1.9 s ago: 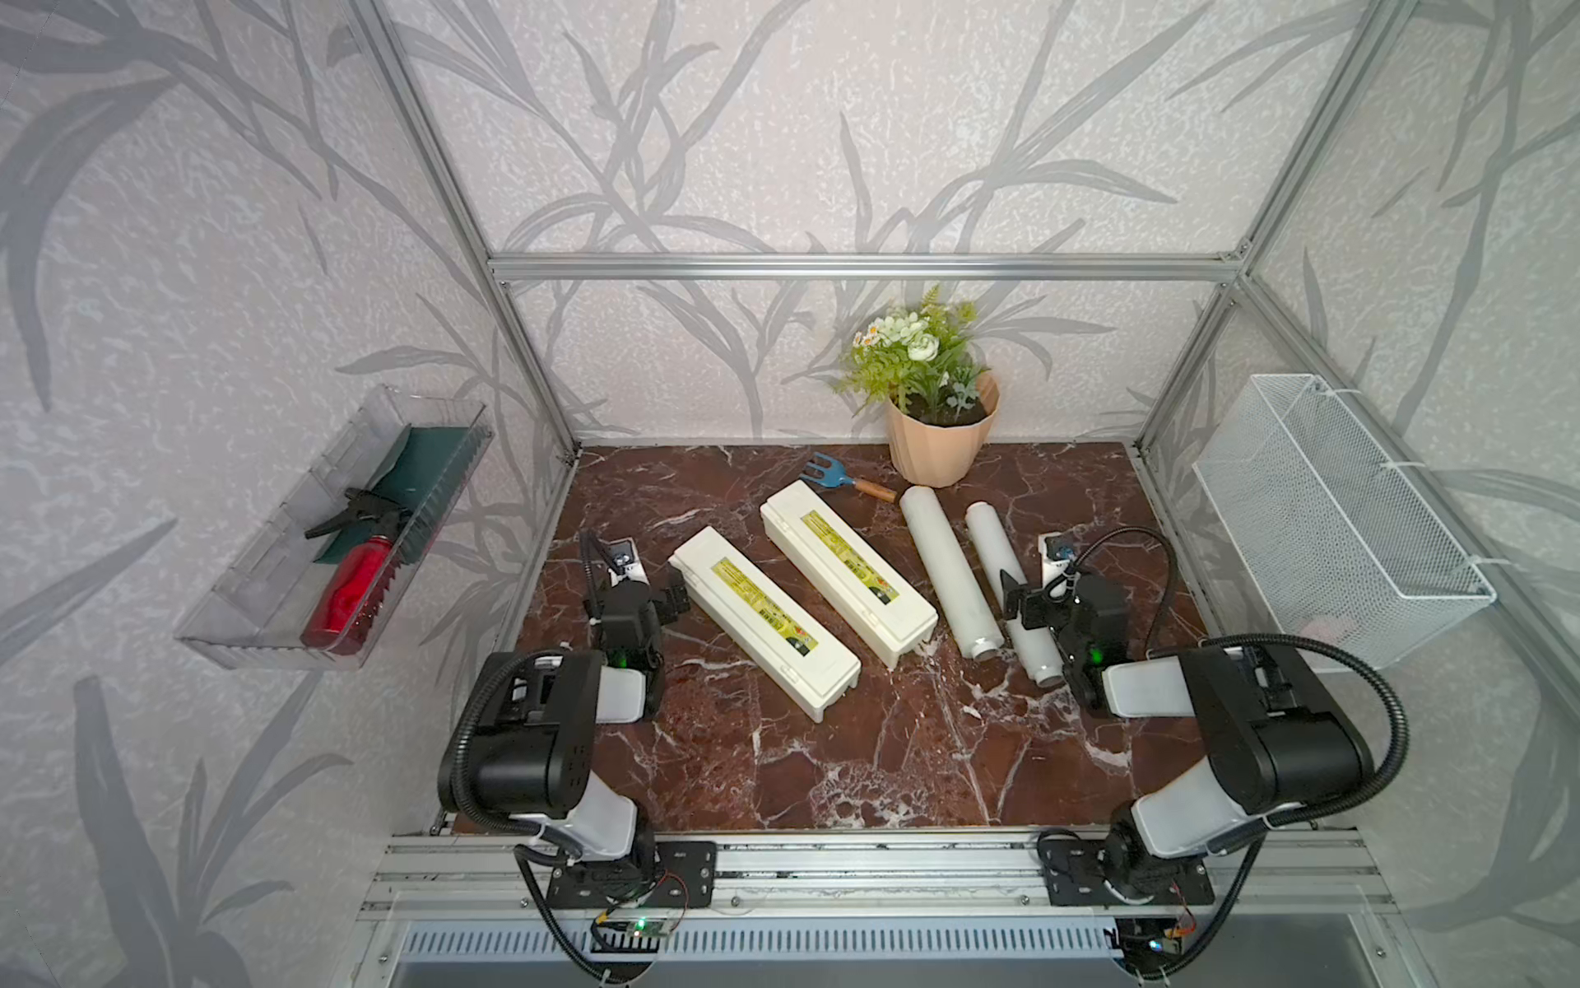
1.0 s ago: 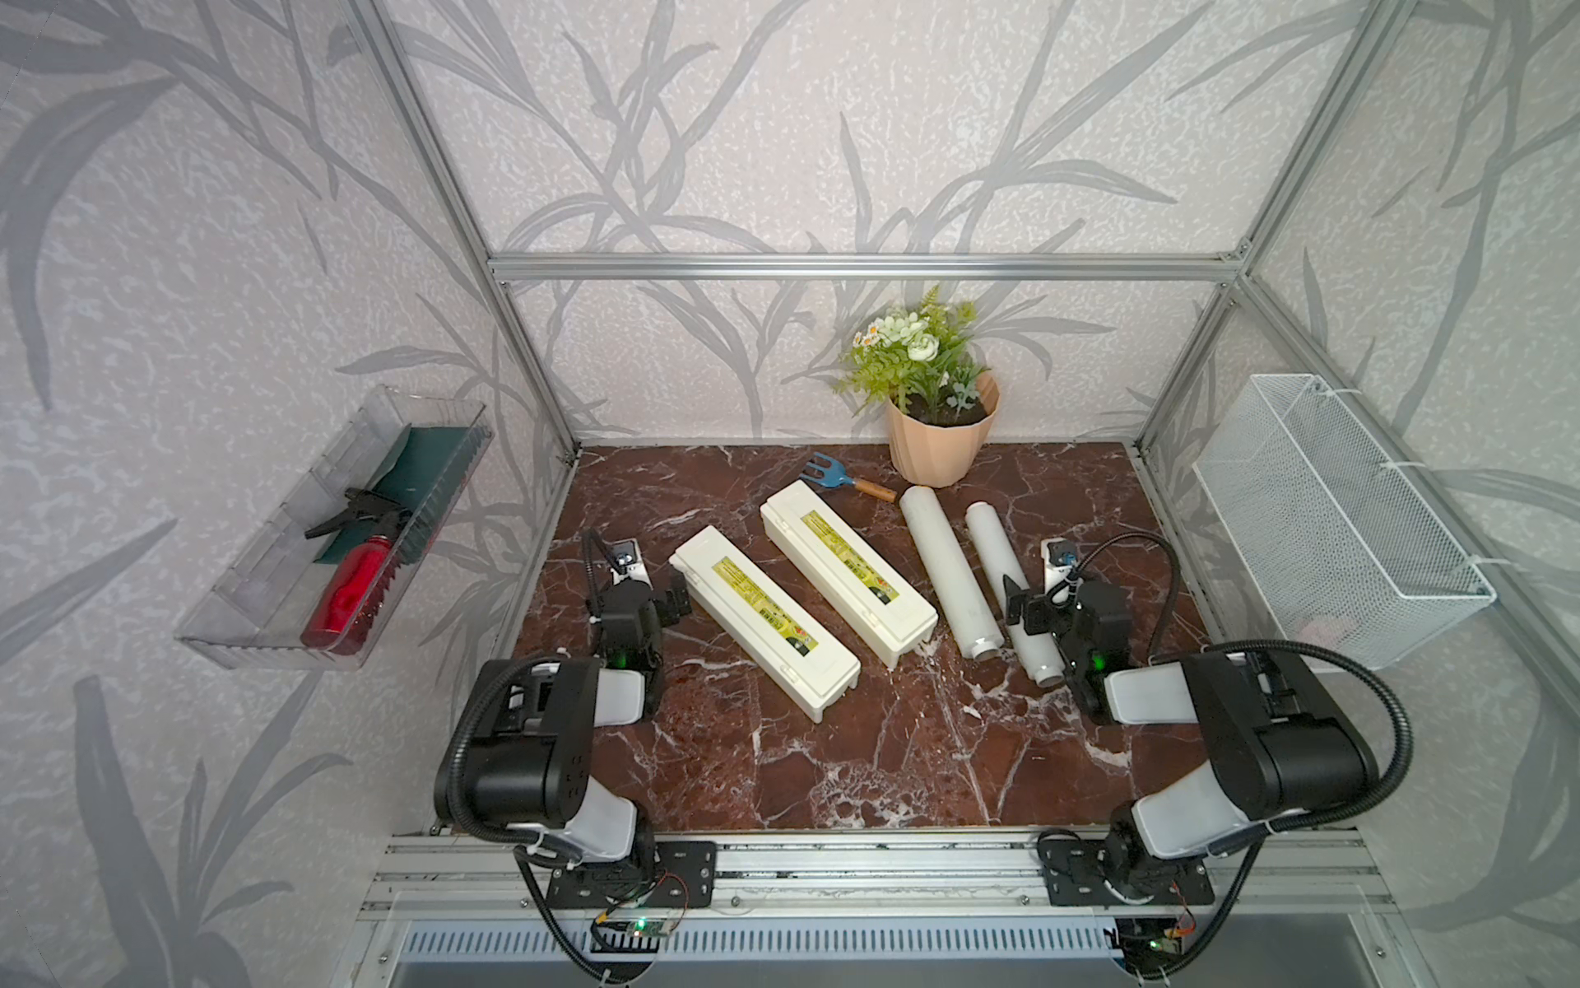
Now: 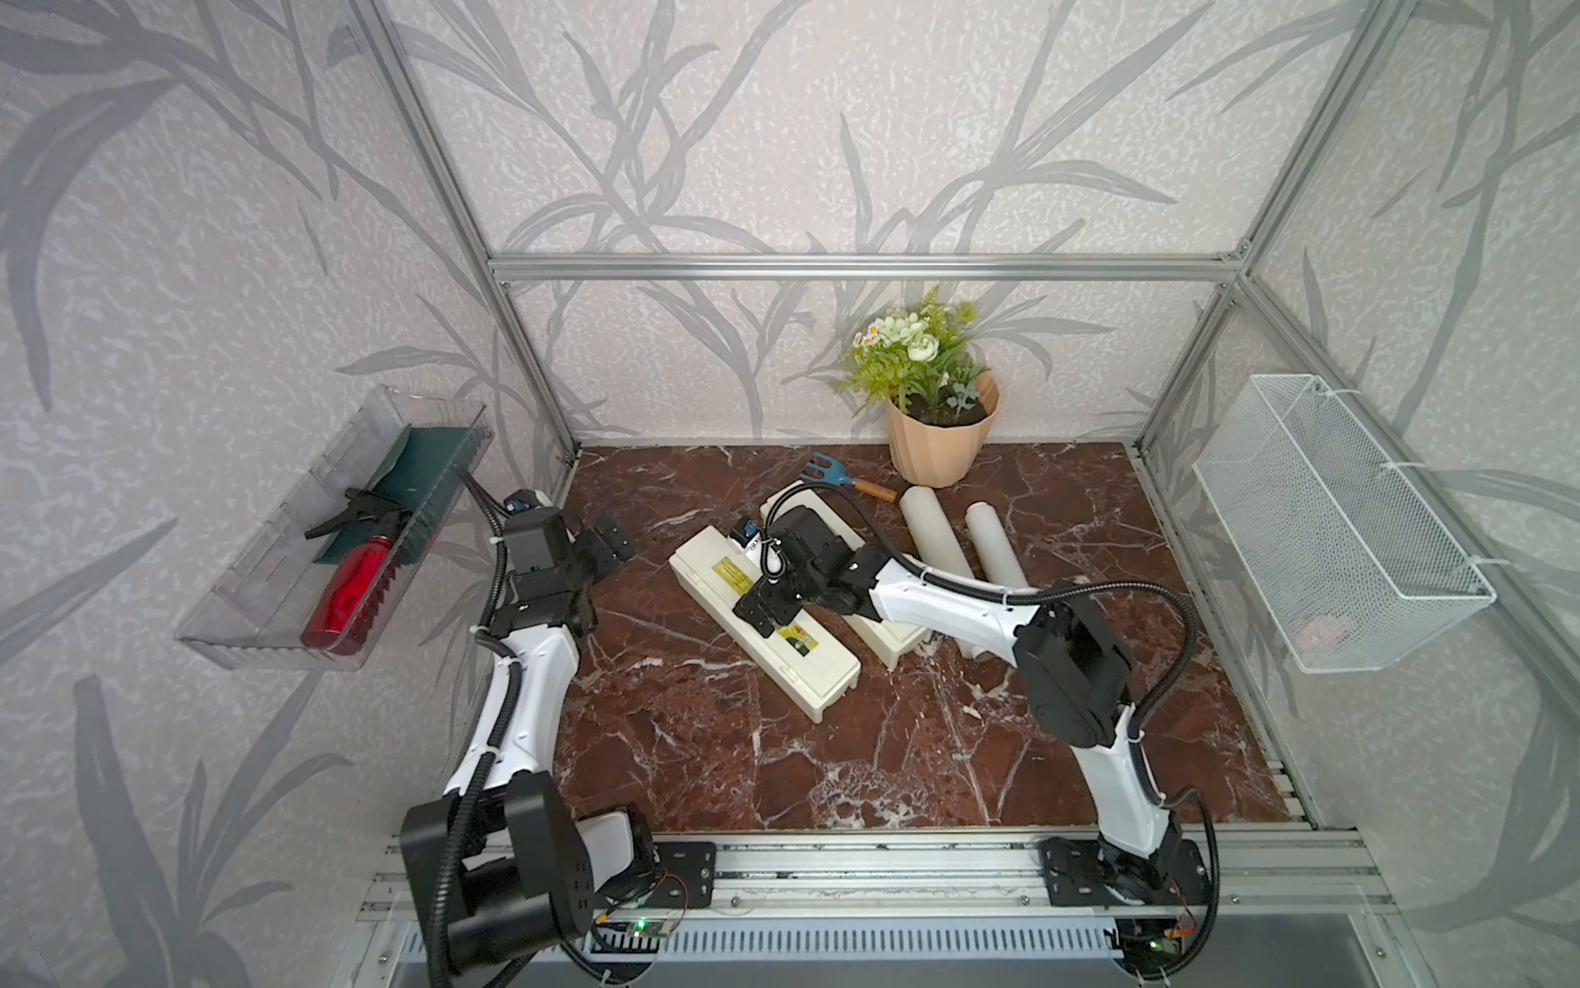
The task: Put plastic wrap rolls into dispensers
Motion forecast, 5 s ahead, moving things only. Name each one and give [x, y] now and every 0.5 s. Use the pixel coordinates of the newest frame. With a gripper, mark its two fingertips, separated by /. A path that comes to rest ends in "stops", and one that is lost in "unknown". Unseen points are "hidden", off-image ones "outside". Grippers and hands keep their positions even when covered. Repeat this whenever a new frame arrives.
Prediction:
cream dispenser lid with yellow label: [763, 617] [763, 617] [805, 662] [795, 659] [775, 642] [770, 647] [770, 622] [879, 542] [928, 556] [943, 548] [955, 542]
cream dispenser base tray: [763, 627] [763, 627] [802, 669] [793, 669] [773, 655] [768, 657] [768, 637] [870, 563] [918, 578] [933, 571] [945, 564]
robot's left gripper: [559, 562]/[614, 524] [569, 563]/[622, 528] [581, 562]/[633, 530] [582, 561]/[635, 531] [581, 561]/[636, 531] [580, 554]/[635, 524] [575, 504]/[633, 481] [632, 464]/[684, 467] [763, 494]/[797, 534] [787, 493]/[813, 537] [813, 504]/[835, 556]
robot's right gripper: [738, 609]/[776, 565] [735, 622]/[769, 582] [787, 680]/[814, 627] [741, 668]/[768, 614] [719, 655]/[746, 600] [718, 662]/[737, 605] [719, 643]/[738, 583] [815, 549]/[842, 494] [872, 573]/[885, 520] [892, 571]/[901, 516] [901, 564]/[909, 508]

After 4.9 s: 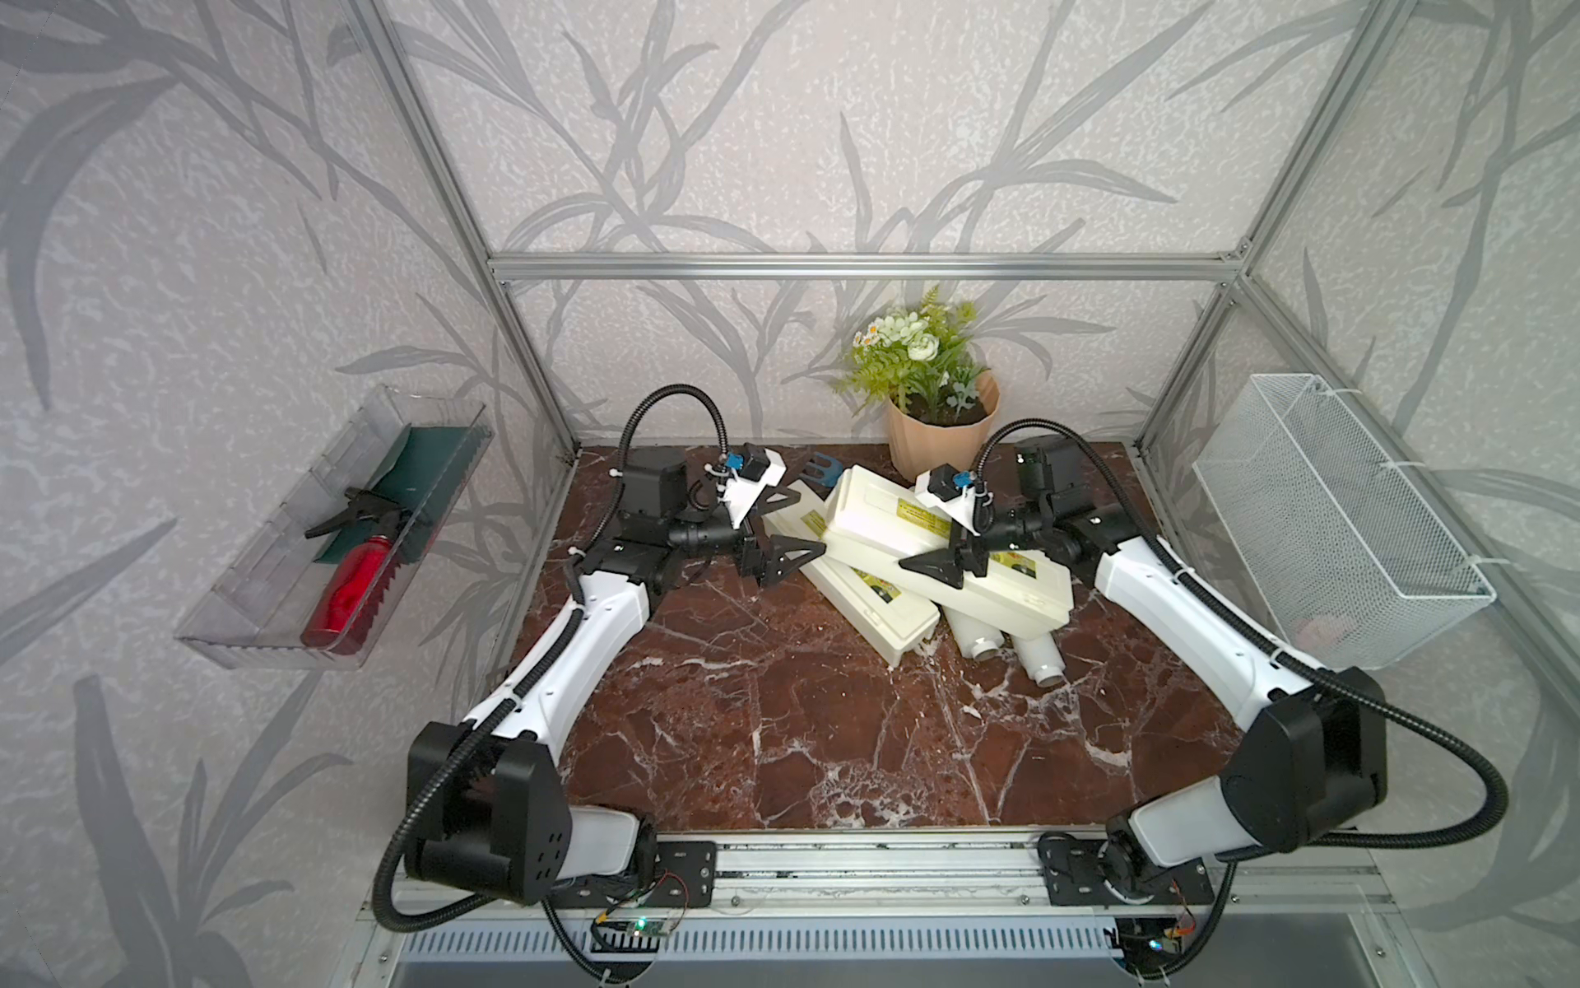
cream dispenser lid with yellow label: [953, 538] [963, 556] [953, 563] [953, 563] [952, 567] [951, 571] [948, 571] [953, 566] [958, 552] [959, 554] [949, 579]
cream dispenser base tray: [943, 561] [953, 576] [941, 583] [941, 583] [940, 587] [939, 591] [934, 593] [931, 590] [926, 585] [878, 550] [796, 503]
robot's left gripper: [800, 498]/[823, 547] [836, 514]/[856, 571] [852, 532]/[869, 594] [860, 537]/[876, 590] [862, 541]/[876, 591] [872, 535]/[885, 589] [872, 543]/[885, 598] [870, 542]/[881, 601] [854, 538]/[869, 596] [794, 513]/[823, 565] [725, 484]/[767, 522]
robot's right gripper: [902, 562]/[912, 506] [912, 586]/[917, 525] [912, 599]/[910, 536] [904, 594]/[910, 525] [900, 592]/[918, 520] [890, 590]/[898, 521] [887, 595]/[887, 535] [893, 590]/[889, 531] [903, 575]/[904, 513] [909, 539]/[929, 481] [883, 620]/[895, 555]

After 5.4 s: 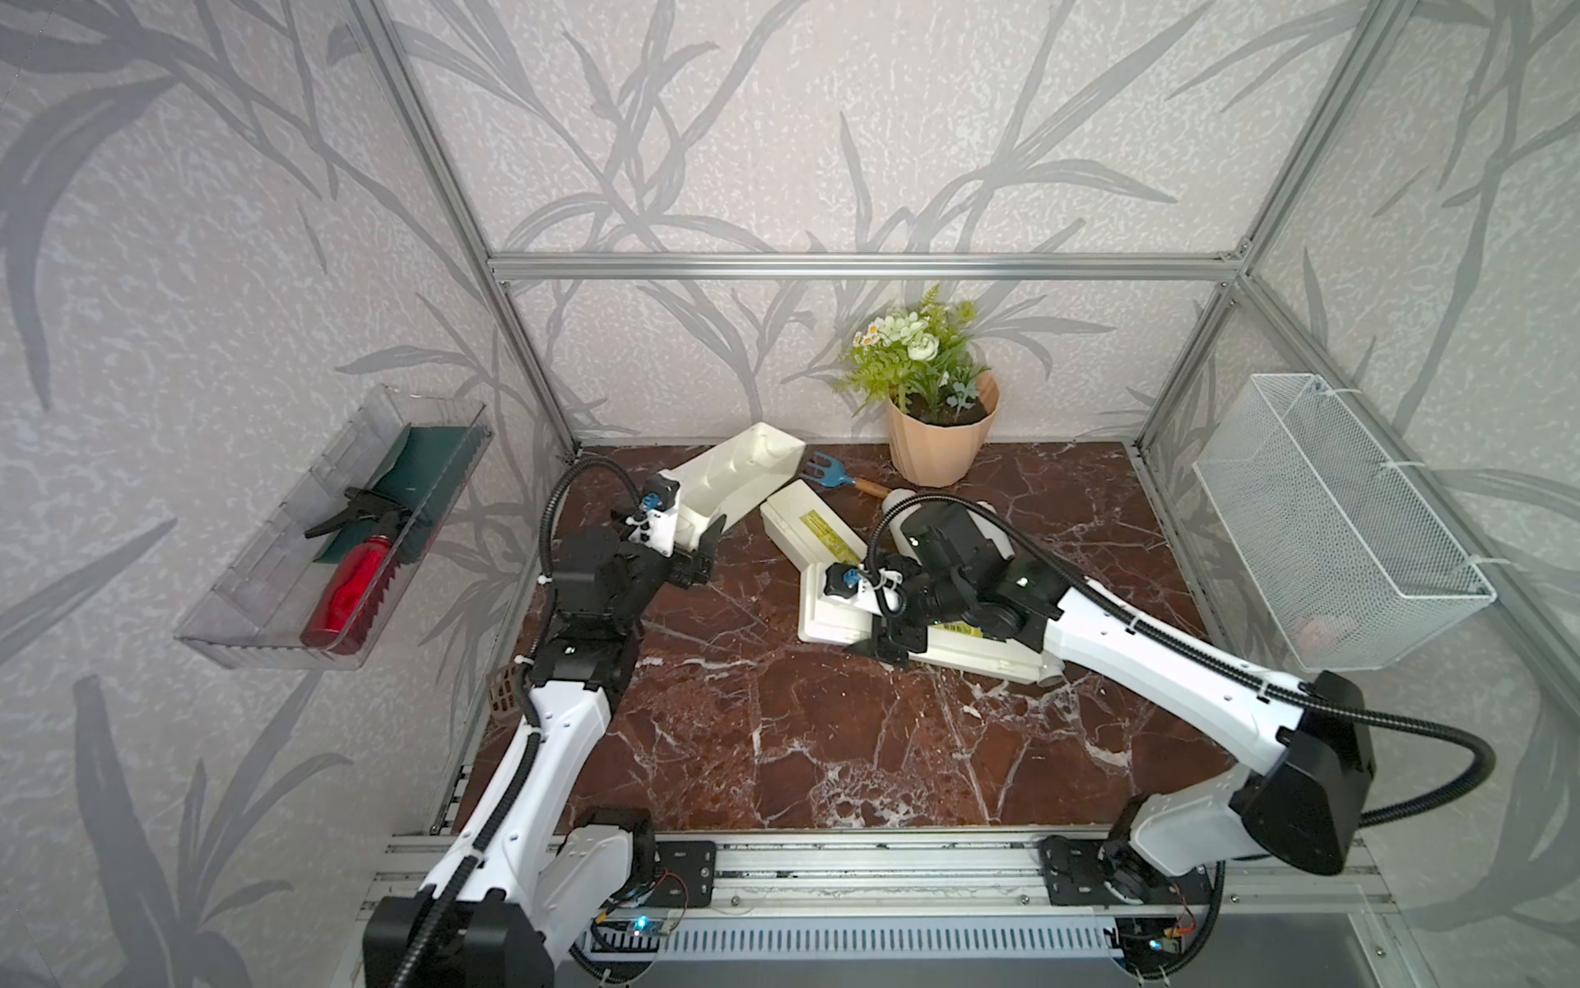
cream dispenser lid with yellow label: [926, 622] [864, 665] [856, 710] [870, 712] [879, 701] stops
cream dispenser base tray: [726, 487] [673, 523] [696, 533] [699, 538] [702, 538] [712, 549] [716, 554] stops
white plastic wrap roll: [931, 576] [931, 576] [931, 576] [931, 576] [931, 576] [931, 576] [931, 576] [931, 576] [931, 576] [933, 573] [902, 530]
robot's left gripper: [662, 493]/[720, 518] [606, 549]/[668, 551] [660, 559]/[719, 563] [655, 572]/[714, 567] [672, 597]/[727, 586] [691, 645]/[744, 632] [702, 659]/[756, 643] [689, 665]/[751, 651] [661, 583]/[713, 568] [656, 576]/[691, 566] [689, 609]/[702, 604]
robot's right gripper: [847, 650]/[852, 584] [773, 697]/[769, 628] [791, 749]/[790, 686] [795, 742]/[796, 681] [808, 731]/[810, 666] [807, 715]/[814, 651] [875, 583]/[917, 549] [899, 578]/[945, 558] [902, 577]/[938, 564] [904, 575]/[937, 563] [898, 510]/[935, 501]

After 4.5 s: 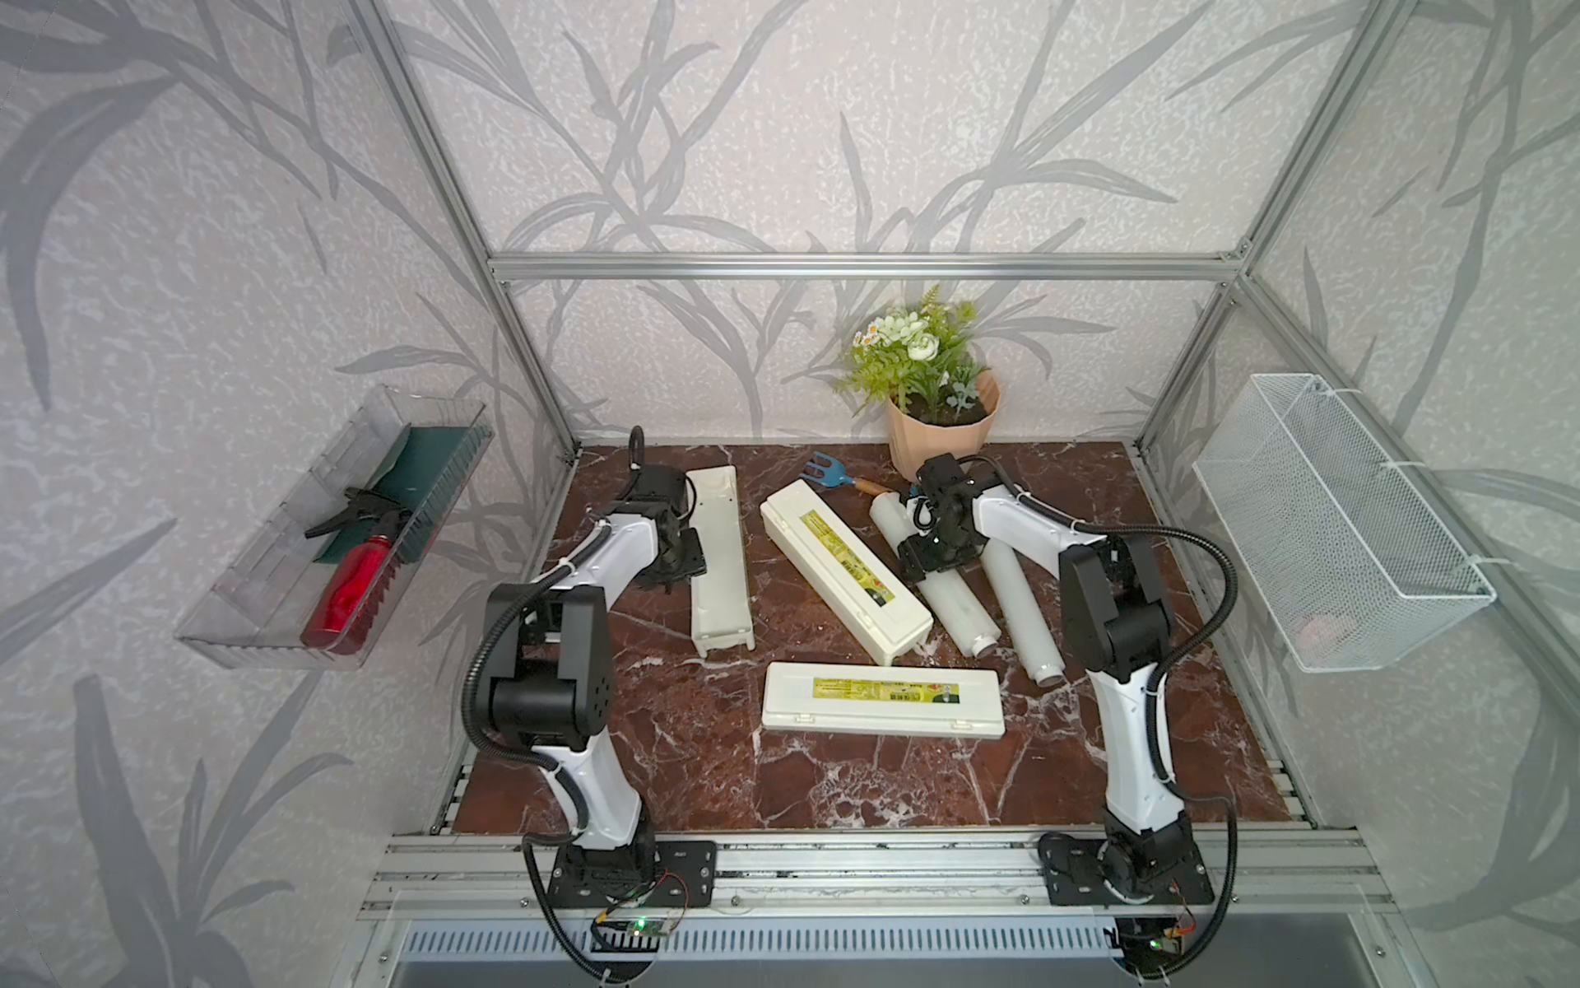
cream dispenser base tray: [718, 558] [717, 564] [721, 574] [731, 585] [731, 585] [731, 585] [722, 595] [713, 610] [721, 620] stops
white plastic wrap roll: [933, 573] [899, 527] [854, 512] [797, 540] [769, 544] [763, 548] [761, 555] [758, 564] [753, 573] [734, 591] [727, 598]
robot's left gripper: [660, 578]/[692, 568] [690, 612]/[702, 607] [708, 642]/[712, 640] [699, 640]/[731, 627] [672, 583]/[704, 570] [688, 582]/[704, 577] [685, 589]/[687, 589] [689, 608]/[691, 607] [673, 609]/[702, 603] [637, 572]/[670, 564] [635, 583]/[668, 573]
robot's right gripper: [905, 575]/[938, 563] [896, 505]/[933, 497] [800, 504]/[837, 495] [764, 538]/[802, 529] [732, 544]/[770, 537] [728, 543]/[766, 537] [727, 543]/[765, 539] [722, 555]/[759, 555] [722, 561]/[761, 565] [698, 580]/[739, 583] [696, 587]/[737, 591]

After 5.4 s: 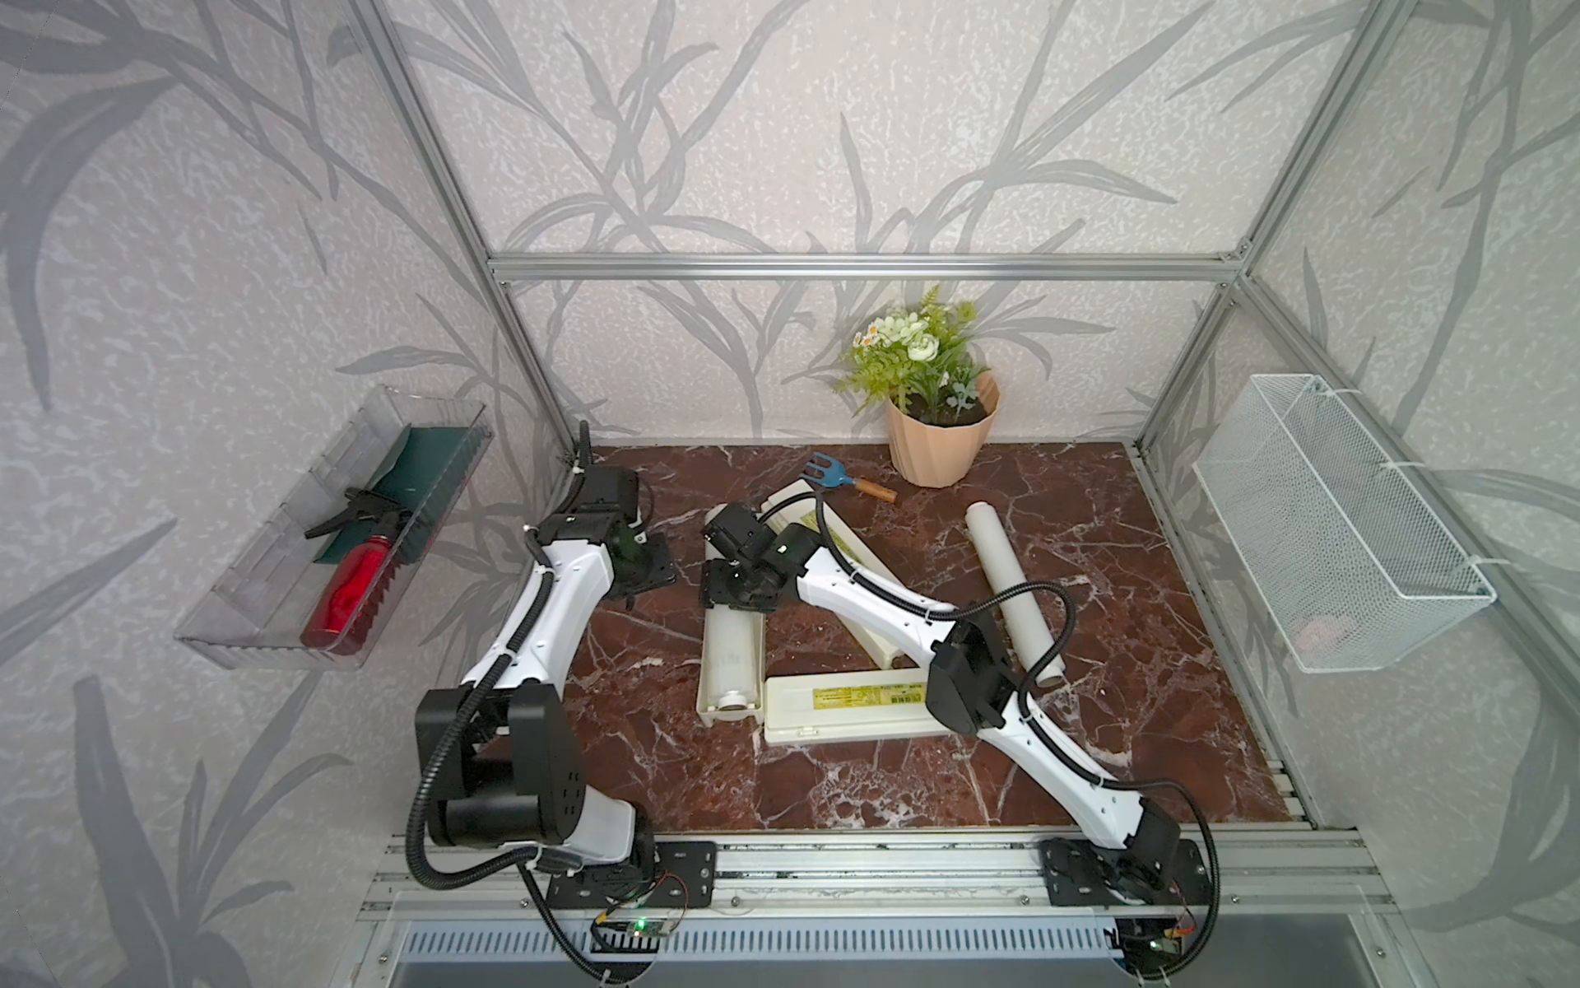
cream dispenser lid with yellow label: [886, 704] [886, 704] [886, 704] [886, 704] [886, 704] [886, 704] [886, 702] [883, 694] [880, 684] [871, 647] [857, 600]
robot's left gripper: [633, 583]/[666, 573] [652, 591]/[683, 581] [661, 579]/[691, 569] [684, 563]/[713, 555] [697, 542]/[725, 536] [680, 540]/[709, 532] [678, 553]/[707, 544] [679, 556]/[707, 546] [687, 571]/[710, 563] [694, 578]/[709, 571] [710, 589]/[712, 588]
robot's right gripper: [700, 594]/[740, 598] [688, 578]/[747, 585] [693, 562]/[750, 537] [839, 686]/[847, 623] [862, 712]/[854, 649] [856, 716]/[848, 654] [856, 736]/[854, 677] [853, 728]/[852, 667] [848, 721]/[853, 668] [834, 671]/[855, 620] [807, 593]/[847, 564]

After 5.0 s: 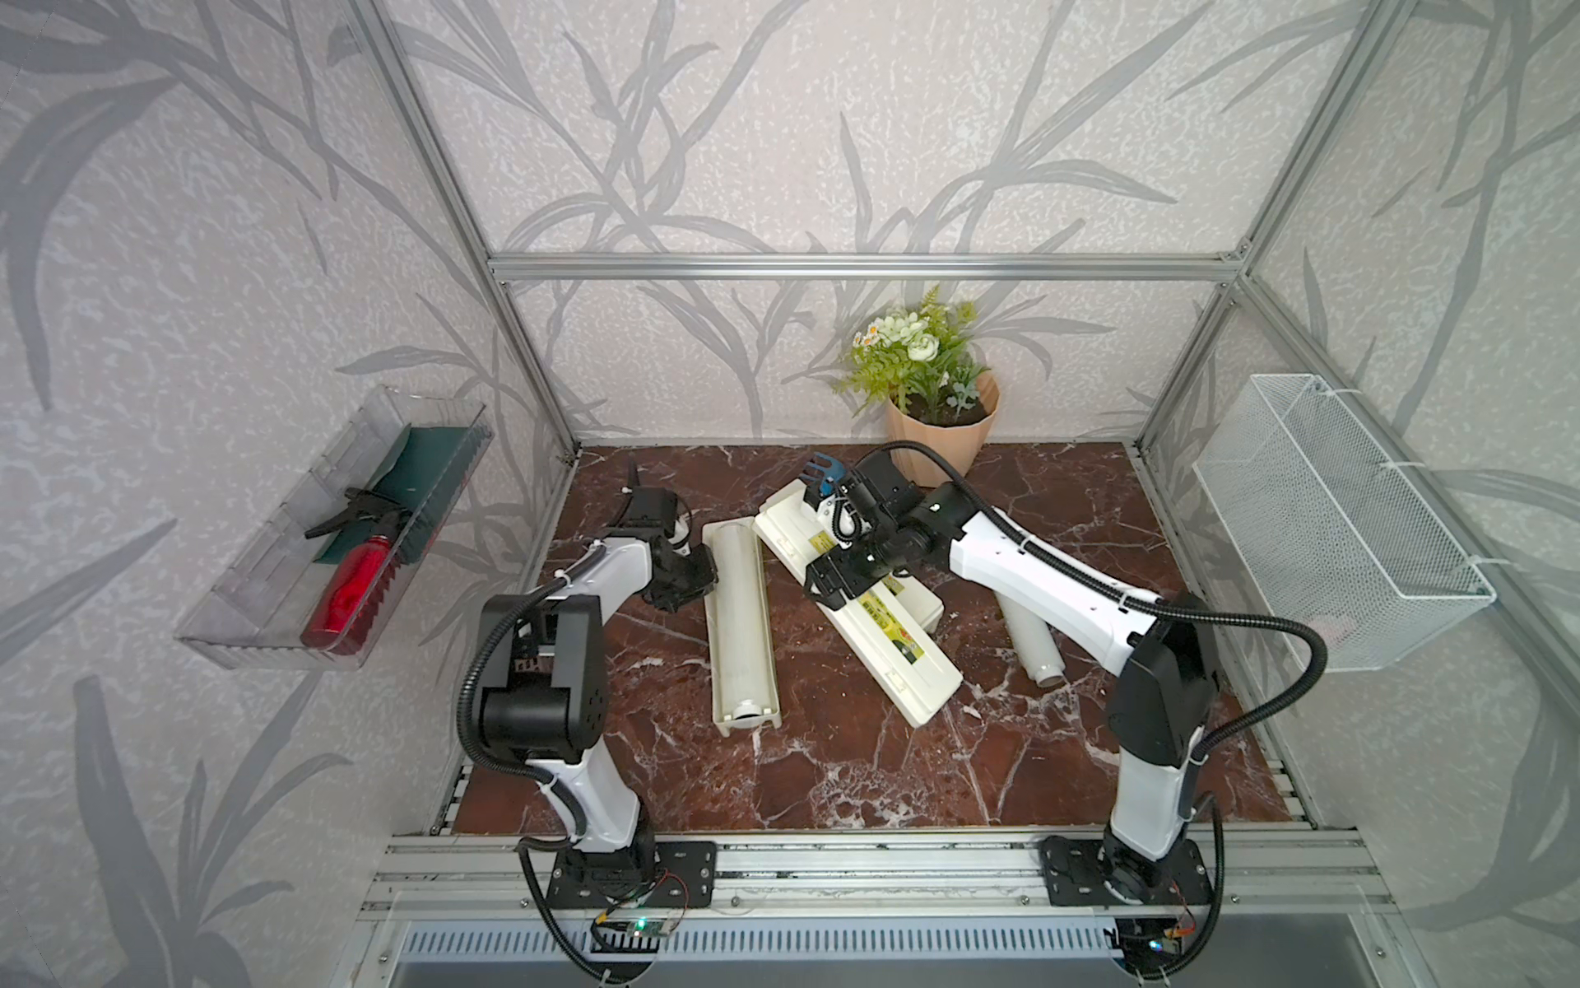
cream dispenser lid with yellow label: [857, 600] [832, 595] [820, 588] [810, 630] [802, 642] [790, 632] stops
cream dispenser base tray: [738, 622] [785, 645] stops
white plastic wrap roll: [738, 620] [785, 642] [795, 645] hidden hidden hidden hidden hidden hidden hidden hidden
robot's left gripper: [710, 589]/[712, 588] [744, 614]/[746, 613] [718, 582]/[740, 569] [663, 557]/[689, 544] [667, 563]/[693, 551] [670, 574]/[695, 562] [677, 599]/[703, 585] [697, 618]/[722, 603] [709, 637]/[734, 622] [708, 637]/[733, 623] [722, 643]/[747, 628]
robot's right gripper: [807, 593]/[847, 564] [787, 571]/[833, 556] [772, 564]/[822, 553] [764, 597]/[816, 582] [759, 607]/[811, 593] [747, 594]/[800, 579] stops

